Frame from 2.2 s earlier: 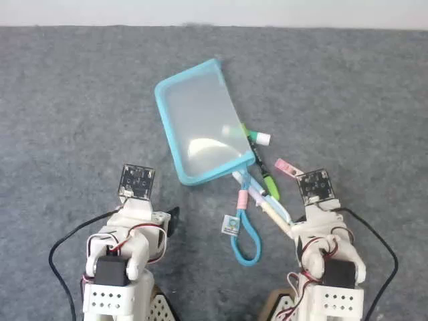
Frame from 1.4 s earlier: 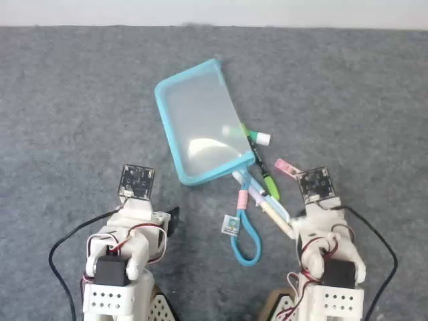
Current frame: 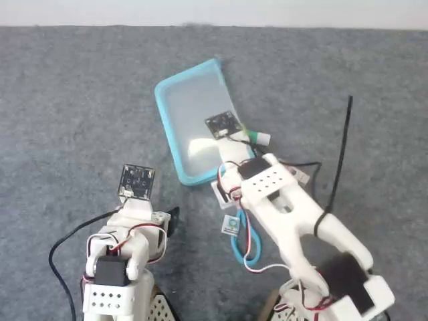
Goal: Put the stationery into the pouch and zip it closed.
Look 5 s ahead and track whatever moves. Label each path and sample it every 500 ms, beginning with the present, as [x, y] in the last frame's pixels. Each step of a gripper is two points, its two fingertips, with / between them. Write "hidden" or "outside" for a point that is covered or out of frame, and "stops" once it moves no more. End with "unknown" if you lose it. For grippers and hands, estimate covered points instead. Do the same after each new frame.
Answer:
translucent blue zipper pouch: [203, 124] [203, 124] [203, 124] [202, 125] [208, 127] [221, 131] [223, 139] [222, 142] [217, 135] [212, 127] [206, 122]
left gripper: [144, 199]/[179, 207] [144, 199]/[179, 207] [144, 199]/[179, 207] [144, 199]/[179, 207] [144, 199]/[179, 207] [144, 199]/[179, 207] [144, 199]/[179, 207] [142, 191]/[176, 200] [155, 180]/[186, 190] [168, 168]/[196, 180] [178, 160]/[205, 173]
right gripper: [251, 177]/[234, 185] [250, 183]/[235, 190] [246, 183]/[238, 188] [245, 179]/[241, 182] [261, 166]/[256, 168] [284, 153]/[279, 155] [280, 167]/[274, 170] [277, 172]/[272, 175] [258, 171]/[253, 175] [240, 171]/[235, 175] [223, 170]/[219, 174]

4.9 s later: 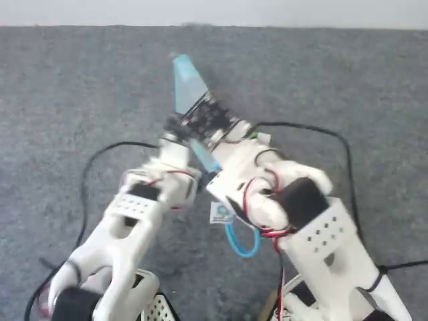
translucent blue zipper pouch: [207, 122] [200, 122] [192, 122] [187, 127] [185, 137] [181, 137] [183, 137] [186, 138] [189, 139] [188, 141] [175, 129]
left gripper: [178, 159]/[205, 173] [177, 161]/[204, 175] [176, 163]/[204, 178] [161, 162]/[193, 174] [126, 157]/[169, 162] [144, 164]/[190, 176] [155, 166]/[200, 183] [161, 165]/[204, 186] [167, 165]/[209, 189] [177, 166]/[214, 199] [162, 157]/[202, 182]
right gripper: [225, 171]/[220, 175] [218, 169]/[213, 173] [211, 168]/[206, 172] [208, 174]/[203, 178] [211, 191]/[206, 195] [230, 182]/[225, 186] [231, 177]/[227, 181] [228, 175]/[223, 179] [224, 173]/[219, 177] [224, 174]/[219, 178] [221, 190]/[217, 194]

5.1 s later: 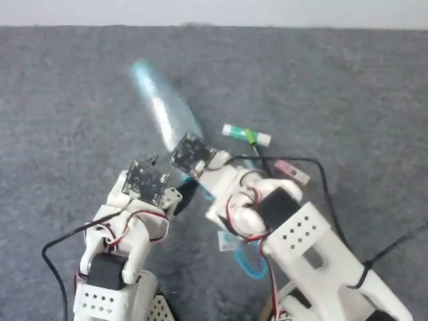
translucent blue zipper pouch: [172, 126] [185, 119] [199, 111] [215, 129] [198, 140] [196, 141] [198, 135] [206, 131] stops
left gripper: [158, 155]/[199, 178] [140, 151]/[186, 165] [122, 147]/[173, 152] [119, 146]/[168, 152] [114, 146]/[163, 149] [96, 145]/[147, 141] [96, 145]/[147, 141] [96, 145]/[147, 141] [97, 145]/[148, 141] [100, 144]/[150, 142] [102, 144]/[152, 142]
right gripper: [221, 195]/[216, 199] [233, 186]/[229, 190] [246, 177]/[241, 181] [252, 150]/[247, 154] [205, 159]/[200, 163] [236, 173]/[231, 176] [273, 173]/[266, 176] [291, 178]/[277, 182] [277, 185]/[257, 191] [273, 186]/[255, 193] [269, 187]/[252, 195]

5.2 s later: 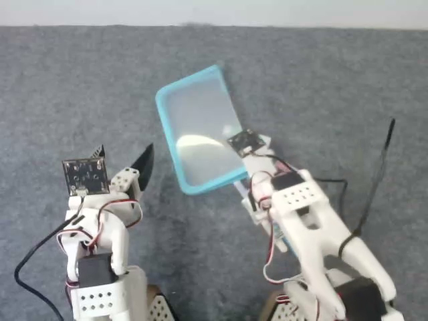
translucent blue zipper pouch: [205, 131] [205, 131] [205, 131] [205, 131] [205, 131] [205, 131] [205, 132] [202, 134] [198, 131] [170, 137] [168, 136]
lavender and cream pen: [257, 214] [257, 214] [257, 214] [257, 214] [257, 216] [256, 222] [255, 226] stops
light blue pen: [264, 199] hidden hidden hidden hidden hidden hidden hidden hidden [271, 192] [271, 192]
left gripper: [103, 144]/[152, 142] [103, 144]/[152, 142] [103, 144]/[152, 142] [103, 144]/[152, 142] [103, 144]/[152, 142] [103, 144]/[152, 142] [107, 144]/[156, 144] [125, 146]/[173, 150] [162, 156]/[202, 166] [173, 168]/[203, 186] [157, 158]/[192, 169]
right gripper: [267, 187]/[251, 195] [266, 188]/[251, 196] [264, 189]/[251, 196] [265, 188]/[253, 194] [264, 191]/[258, 195] [262, 190]/[256, 193] [258, 186]/[253, 189] [250, 173]/[245, 177] [231, 148]/[227, 152] [194, 156]/[189, 161] [212, 170]/[208, 174]

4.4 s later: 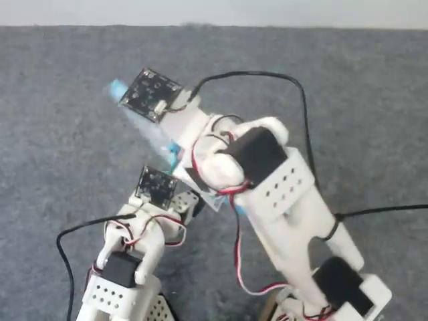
translucent blue zipper pouch: [171, 138] [167, 136] [170, 137] [172, 139] [173, 139] [172, 139] [174, 142] [174, 136] [183, 129] [199, 138] [184, 140]
left gripper: [177, 171]/[206, 191] [157, 158]/[191, 169] [155, 159]/[193, 172] [152, 161]/[194, 175] [145, 159]/[194, 175] [138, 155]/[194, 173] [145, 154]/[200, 176] [143, 150]/[197, 172] [126, 146]/[185, 161] [128, 145]/[185, 160] [146, 154]/[192, 174]
right gripper: [189, 153]/[185, 157] [213, 170]/[208, 174] [211, 169]/[206, 173] [210, 167]/[205, 171] [211, 166]/[206, 170] [214, 166]/[209, 170] [214, 166]/[210, 170] [214, 172]/[210, 176] [218, 186]/[214, 190] [225, 174]/[220, 178] [202, 174]/[197, 179]

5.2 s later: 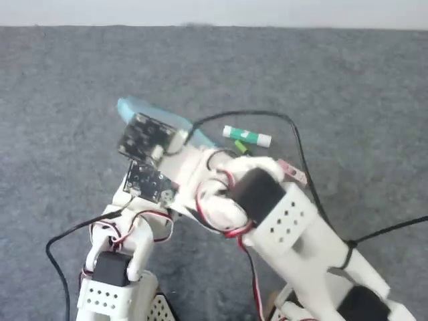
translucent blue zipper pouch: [173, 144] [180, 135] [188, 130] [192, 142] [186, 144] [184, 140] [180, 140] [182, 140] [185, 141] [186, 140] [183, 137]
left gripper: [157, 160]/[197, 184] [142, 163]/[191, 179] [132, 163]/[186, 175] [137, 156]/[190, 173] [131, 155]/[188, 171] [145, 157]/[204, 181] [140, 149]/[200, 172] [144, 150]/[202, 175] [147, 152]/[204, 178] [148, 152]/[205, 179] [142, 148]/[199, 171]
right gripper: [184, 181]/[179, 185] [205, 185]/[200, 189] [228, 187]/[223, 191] [245, 175]/[240, 179] [215, 160]/[211, 164] [215, 161]/[210, 165] [216, 171]/[211, 175] [216, 167]/[212, 171] [216, 162]/[212, 166] [217, 159]/[212, 162] [216, 159]/[211, 162]

